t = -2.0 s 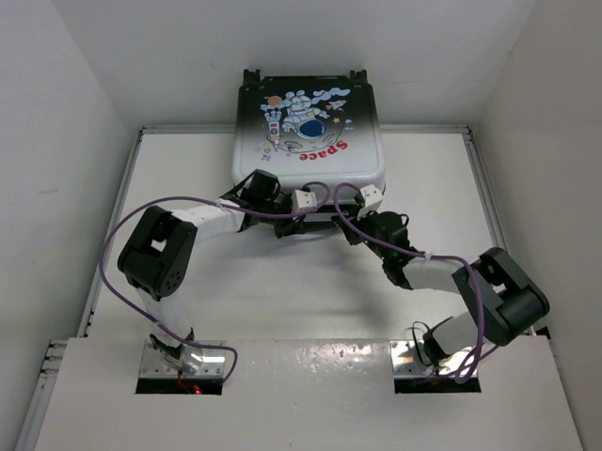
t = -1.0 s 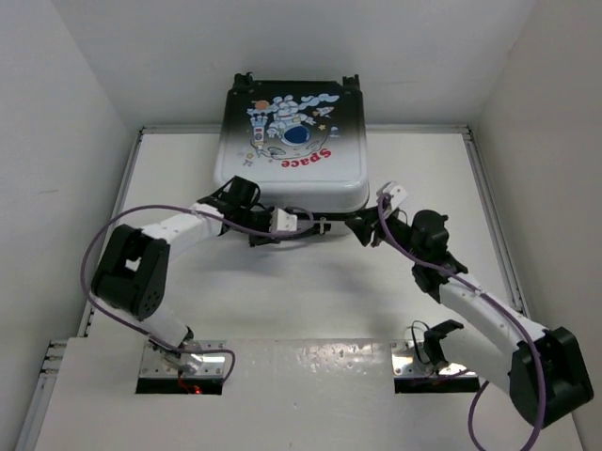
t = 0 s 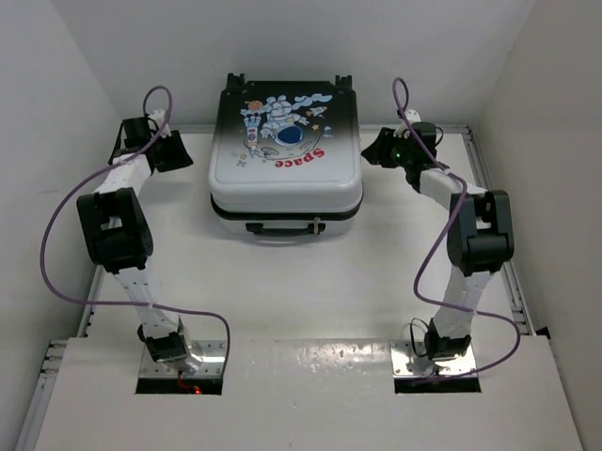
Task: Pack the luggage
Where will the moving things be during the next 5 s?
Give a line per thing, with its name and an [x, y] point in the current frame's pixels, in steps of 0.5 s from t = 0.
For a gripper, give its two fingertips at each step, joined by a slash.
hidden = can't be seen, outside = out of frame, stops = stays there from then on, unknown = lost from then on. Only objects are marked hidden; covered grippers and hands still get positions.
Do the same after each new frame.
space-print suitcase: [286, 158] [289, 156] [294, 160] [295, 184] [291, 177] [285, 169] stops
robot's left gripper: [182, 163]/[193, 160] [222, 143]/[234, 144] [241, 134]/[249, 140] [236, 121]/[253, 132] [188, 117]/[213, 114] [176, 221]/[194, 208] [187, 200]/[206, 191] [195, 196]/[213, 189] [197, 198]/[214, 192] [196, 198]/[215, 193] [202, 198]/[214, 194]
robot's right gripper: [362, 153]/[372, 154] [356, 161]/[363, 160] [344, 212]/[350, 208] [277, 302]/[276, 291] [242, 277]/[242, 258] [261, 201]/[271, 182] [374, 120]/[392, 128] [362, 126]/[369, 135] [331, 109]/[336, 123] [328, 93]/[333, 106] [347, 145]/[354, 154]

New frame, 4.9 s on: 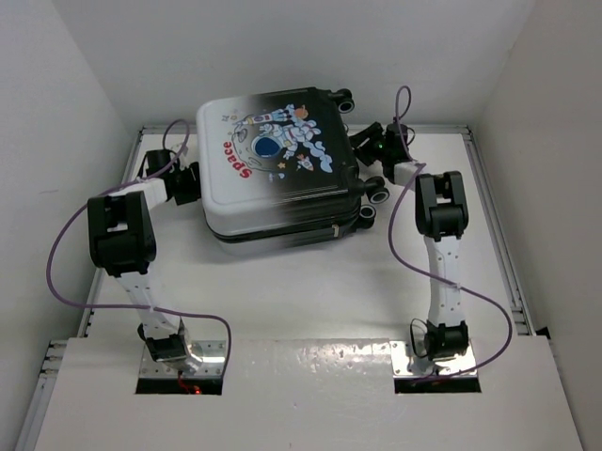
robot's left gripper: [200, 198]/[214, 193] [211, 195]/[214, 194] [212, 195]/[214, 195] [212, 195]/[214, 194] [212, 195]/[214, 194] [214, 196]/[216, 195] stops
robot's right gripper: [344, 140]/[351, 150] [408, 153]/[419, 155] [353, 265]/[361, 260] [325, 233]/[339, 227] [330, 232]/[332, 231] [340, 236]/[342, 235] [339, 235]/[341, 234] [329, 231]/[333, 229] [330, 230]/[331, 229] [352, 225]/[354, 224] [375, 210]/[377, 209]

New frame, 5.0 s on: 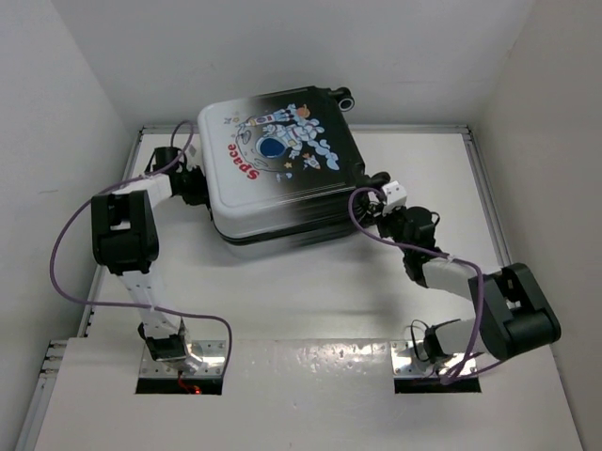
space-print suitcase: [285, 169] [287, 151] [286, 145] [285, 143] [287, 143] [284, 146] [265, 166] [272, 160] [278, 150] [278, 150] [274, 156]
robot's left gripper: [212, 200]/[214, 199] [217, 182]/[219, 181] [217, 176]/[219, 175] [216, 174]/[219, 173] [202, 168]/[222, 169] [173, 153]/[197, 150] [163, 219]/[183, 205] [181, 181]/[198, 168] [179, 176]/[198, 167] [183, 186]/[204, 180] [198, 207]/[219, 203]
robot's right gripper: [375, 210]/[377, 209] [373, 191]/[374, 191] [367, 157]/[369, 157] [350, 129]/[352, 129] [353, 149]/[368, 151] [350, 169]/[354, 173] [324, 235]/[327, 238] [329, 234]/[336, 231] [383, 183]/[402, 185] [374, 150]/[384, 155] [359, 190]/[366, 196]

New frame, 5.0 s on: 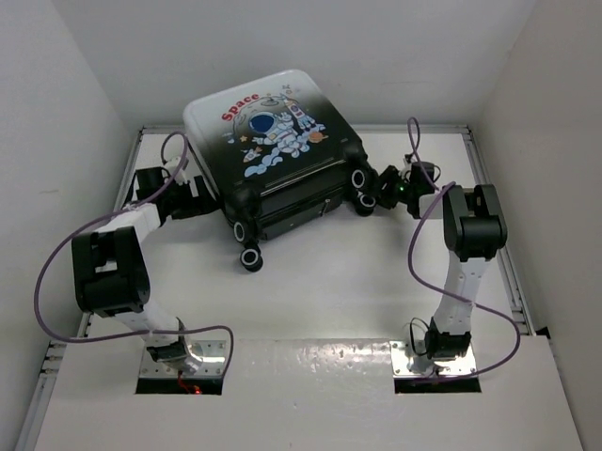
robot's left gripper: [199, 209]/[220, 205] [193, 211]/[219, 207] [196, 202]/[222, 199] [203, 206]/[230, 207] [202, 210]/[229, 209] [202, 208]/[229, 207] [204, 209]/[231, 208] [205, 211]/[232, 208] [205, 211]/[231, 207] [223, 198]/[243, 205] [222, 187]/[241, 197]
robot's right gripper: [359, 191]/[366, 197] [396, 188]/[411, 192] [374, 227]/[390, 226] [352, 195]/[381, 183] [354, 179]/[370, 170] [355, 173]/[368, 165] [357, 175]/[370, 167] [355, 172]/[375, 163] [366, 193]/[378, 186] [337, 224]/[348, 215] [329, 217]/[335, 210]

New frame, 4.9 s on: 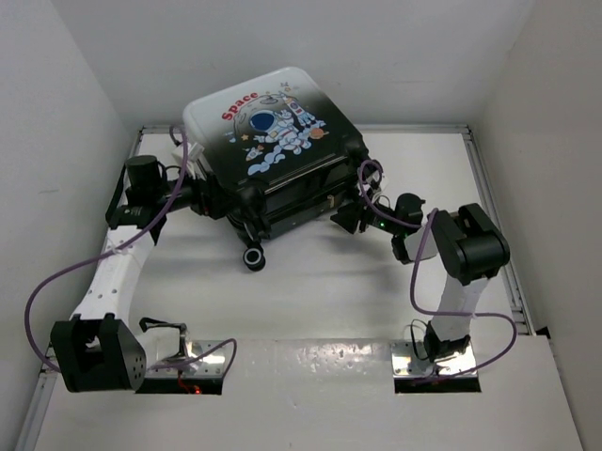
robot's left gripper: [224, 191]/[243, 201] [221, 187]/[240, 196] [221, 187]/[240, 196] [222, 187]/[240, 196] [222, 188]/[240, 197] [225, 196]/[244, 206] [226, 197]/[244, 206] [237, 218]/[261, 223] [249, 222]/[273, 213] [244, 217]/[257, 209] [221, 197]/[233, 189]
robot's right gripper: [331, 216]/[337, 210] [325, 216]/[333, 208] [322, 213]/[333, 204] [322, 208]/[331, 200] [321, 206]/[322, 205] [320, 205]/[324, 201] [322, 200]/[322, 199] [325, 200]/[326, 200] [325, 199]/[326, 198] [326, 197]/[327, 196] [353, 184]/[353, 184]

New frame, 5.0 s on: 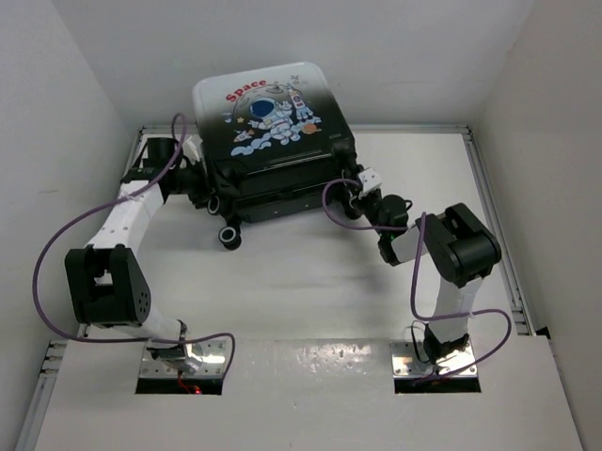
space-print suitcase: [275, 145] [269, 141] [264, 140] [259, 140] [246, 144] [229, 150] [218, 153] [217, 153] [223, 156] [232, 162] [242, 167]
robot's left gripper: [223, 199]/[236, 191] [203, 189]/[216, 181] [194, 183]/[207, 178] [183, 172]/[205, 171] [176, 121]/[208, 128] [256, 183]/[283, 192] [265, 196]/[296, 204] [265, 199]/[281, 201] [271, 203]/[287, 211] [274, 226]/[285, 240] [252, 239]/[259, 256]
robot's right gripper: [352, 185]/[352, 185] [350, 170]/[351, 169] [339, 136]/[339, 136] [334, 130]/[334, 130] [327, 135]/[327, 135] [305, 149]/[306, 149] [292, 156]/[293, 156] [293, 156]/[293, 156] [295, 162]/[295, 162] [305, 184]/[305, 184] [312, 201]/[312, 201]

